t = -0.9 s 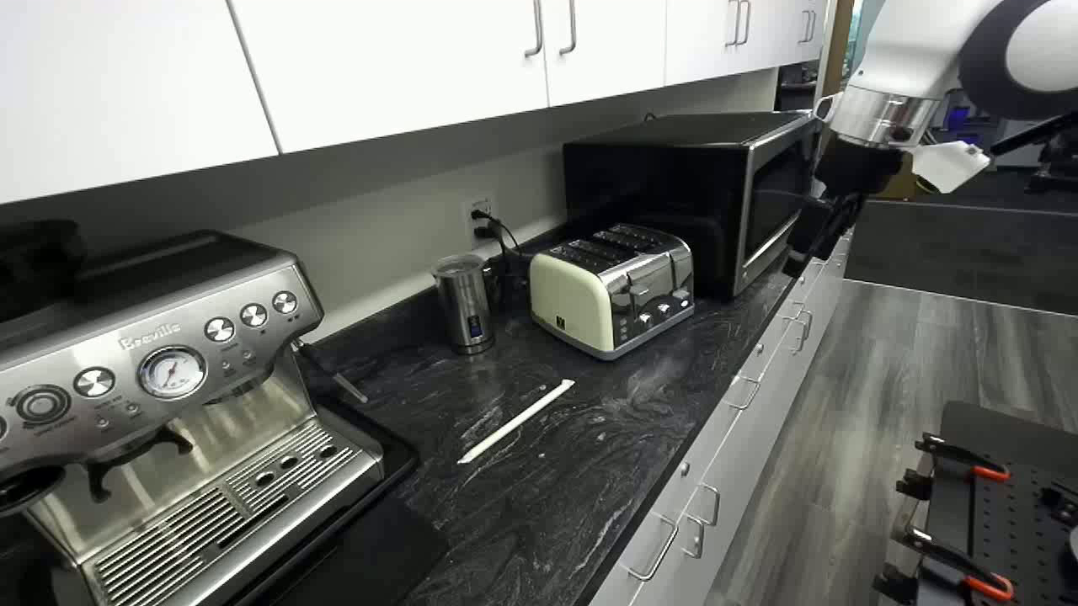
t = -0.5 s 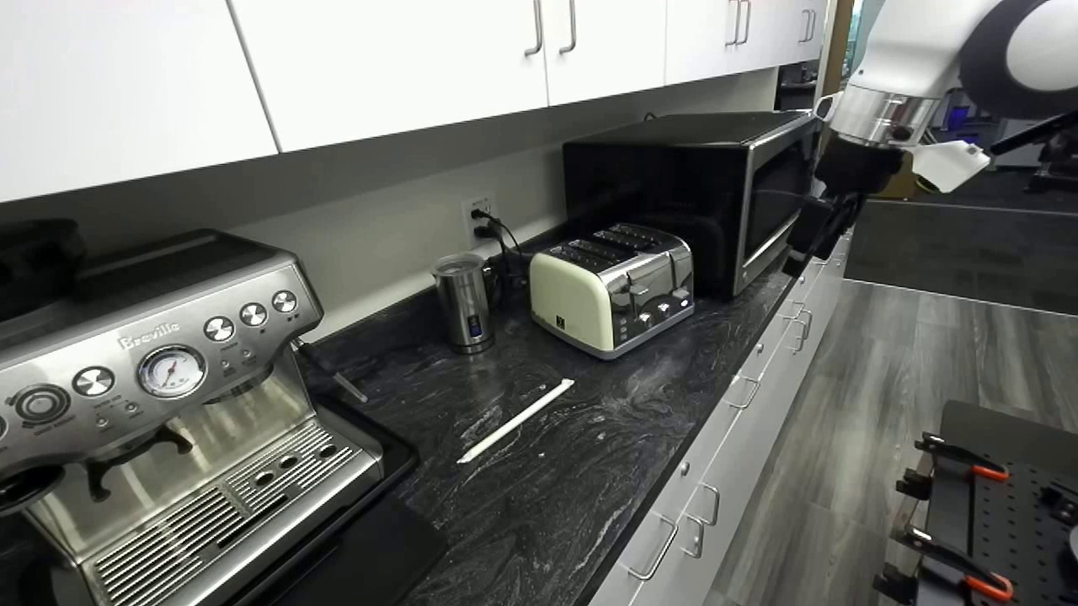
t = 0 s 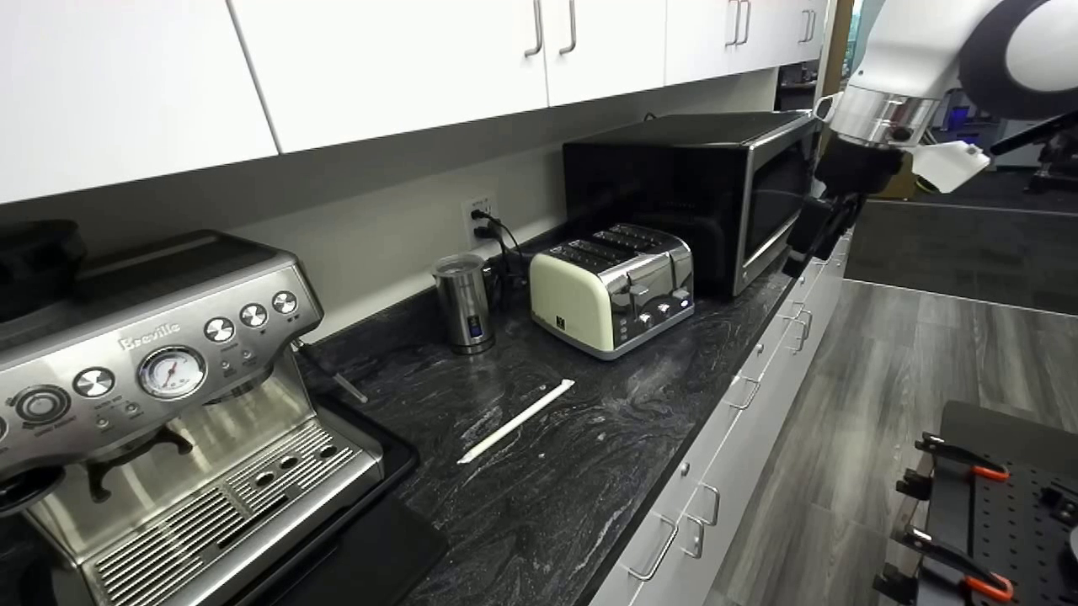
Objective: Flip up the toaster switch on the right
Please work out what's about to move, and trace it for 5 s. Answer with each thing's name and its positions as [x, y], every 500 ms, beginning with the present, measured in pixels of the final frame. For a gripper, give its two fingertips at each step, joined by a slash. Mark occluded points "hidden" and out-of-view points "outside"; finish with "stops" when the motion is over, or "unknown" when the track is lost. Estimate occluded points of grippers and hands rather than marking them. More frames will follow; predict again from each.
gripper: [816, 257]/[790, 273] [781, 258]/[763, 268] [737, 278]/[735, 280] [734, 287]/[733, 288] [716, 277]/[715, 277] [704, 284]/[704, 285] [704, 303]/[704, 303] [704, 305]/[704, 305] [695, 310]/[695, 310] stops

